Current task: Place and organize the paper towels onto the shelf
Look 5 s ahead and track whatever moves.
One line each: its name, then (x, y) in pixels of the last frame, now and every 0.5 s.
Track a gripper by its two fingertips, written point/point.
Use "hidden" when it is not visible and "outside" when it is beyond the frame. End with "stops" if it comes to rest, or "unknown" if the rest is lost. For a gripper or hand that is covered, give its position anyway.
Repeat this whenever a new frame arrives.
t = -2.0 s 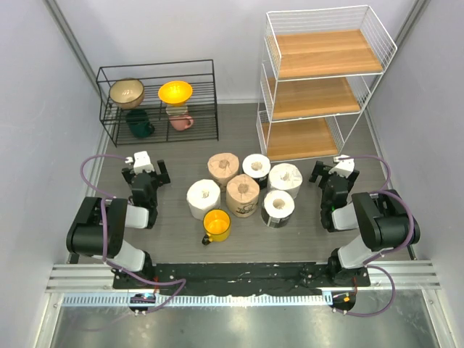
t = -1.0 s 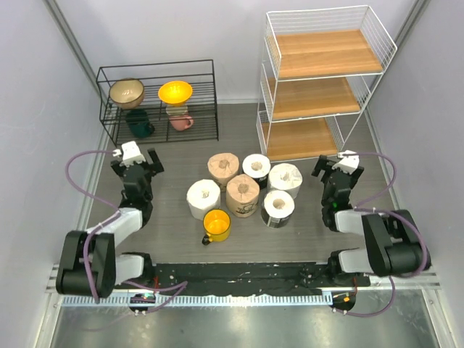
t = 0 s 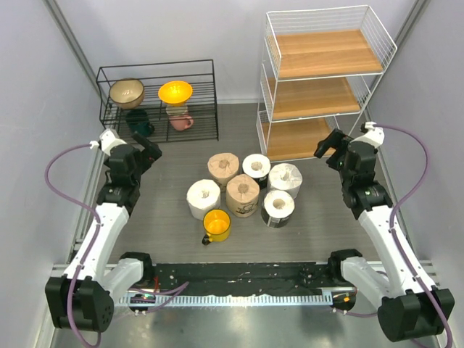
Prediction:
robot's left gripper: (136, 161)/(154, 144) (139, 169)/(157, 153) (144, 176)/(161, 159) (151, 178)/(168, 161) (152, 176)/(169, 159) (151, 180)/(169, 163) (151, 184)/(168, 168) stops
robot's right gripper: (321, 143)/(345, 155) (319, 150)/(340, 164) (317, 154)/(339, 168) (319, 156)/(342, 170) (314, 160)/(337, 172) (299, 168)/(321, 176) (283, 178)/(305, 183) (289, 175)/(311, 181) (288, 176)/(310, 182) (286, 178)/(307, 184) (287, 178)/(306, 183)

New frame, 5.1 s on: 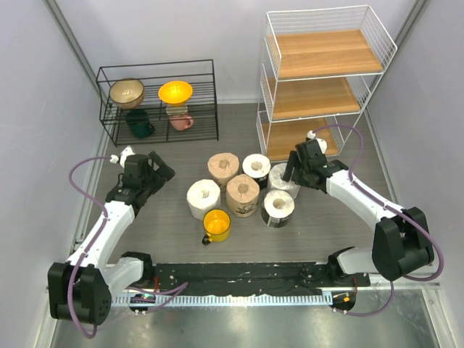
white wrapped paper roll: (283, 181) (283, 181) (283, 181) (283, 181) (285, 181) (292, 176) (300, 169) (306, 162) (313, 158) (319, 153) (319, 150)
robot's left gripper: (154, 186)/(172, 170) (157, 187)/(174, 170) (160, 189)/(178, 173) (160, 189)/(178, 173) (161, 189)/(179, 174) (163, 190)/(180, 174) (163, 190)/(180, 174) (163, 190)/(180, 174) (165, 191)/(182, 175) stops
robot's right gripper: (287, 178)/(306, 183) (286, 178)/(304, 183) (285, 178)/(304, 183) (286, 179)/(300, 183) (288, 180)/(300, 183) (299, 175)/(310, 179) (307, 166)/(318, 170) (314, 160)/(325, 164) (321, 156)/(331, 161) (327, 153)/(336, 160) (325, 149)/(333, 156)

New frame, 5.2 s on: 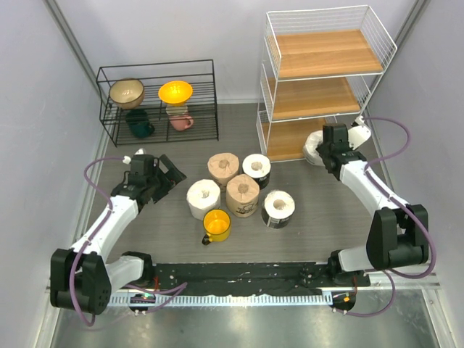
white wrapped paper roll: (319, 149) (320, 147) (319, 141) (317, 136) (316, 135) (318, 143) (318, 150) (317, 153) (315, 154) (310, 149) (308, 148)
white wire shelf with wooden boards: (320, 87) (320, 87) (320, 87) (320, 87) (320, 88) (324, 93) (327, 97) (327, 101) (324, 104) (318, 99) (318, 98)
black wrapped paper roll: (256, 171) (256, 171) (256, 171) (256, 171) (256, 171) (256, 172) (256, 173) (254, 176) (251, 180) stops
robot's right gripper: (326, 148)/(334, 156) (327, 146)/(334, 153) (325, 141)/(332, 148) (323, 137)/(330, 144) (320, 131)/(333, 144) (322, 141)/(336, 155) (322, 146)/(337, 160) (320, 141)/(334, 154) (317, 141)/(331, 154) (310, 137)/(325, 149) (307, 140)/(321, 151)

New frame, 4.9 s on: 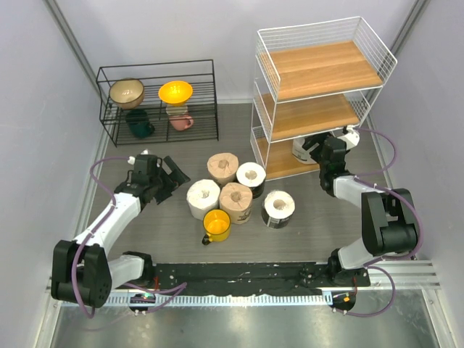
robot's right gripper: (308, 140)/(322, 151) (307, 141)/(320, 153) (308, 148)/(320, 160) (310, 148)/(323, 161) (314, 148)/(330, 160) (263, 173)/(284, 178) (217, 183)/(237, 187) (197, 189)/(218, 195) (196, 194)/(216, 201) (197, 197)/(216, 206) (201, 194)/(217, 204)

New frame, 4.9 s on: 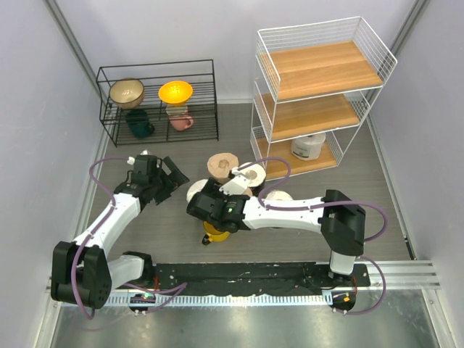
white wrapped paper roll: (204, 199) (203, 198) (203, 198) (213, 189) (235, 180) (267, 181) (300, 180) (301, 172) (310, 170) (303, 167) (291, 162)
robot's right gripper: (200, 195)/(217, 205) (203, 193)/(217, 202) (206, 194)/(215, 199) (216, 183)/(224, 187) (240, 178)/(247, 182) (281, 186)/(287, 191) (311, 182)/(317, 188) (309, 173)/(316, 180) (318, 169)/(324, 176) (308, 164)/(314, 170) (296, 159)/(302, 164)

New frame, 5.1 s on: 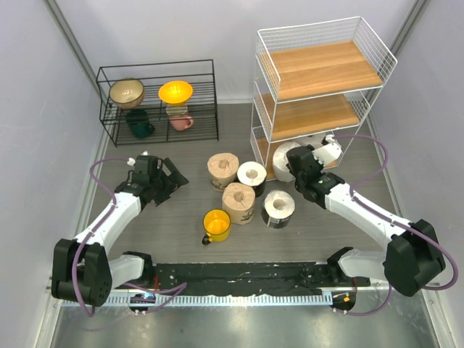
white wrapped paper roll: (289, 161) (285, 157) (283, 154) (281, 151) stops
robot's right gripper: (296, 159)/(302, 164) (292, 152)/(298, 157) (289, 151)/(294, 157) (288, 150)/(292, 155) (286, 145)/(293, 154) (285, 144)/(294, 155) (292, 143)/(300, 154) (292, 156)/(303, 167) (277, 184)/(293, 192) (278, 200)/(297, 209) (279, 208)/(297, 217)

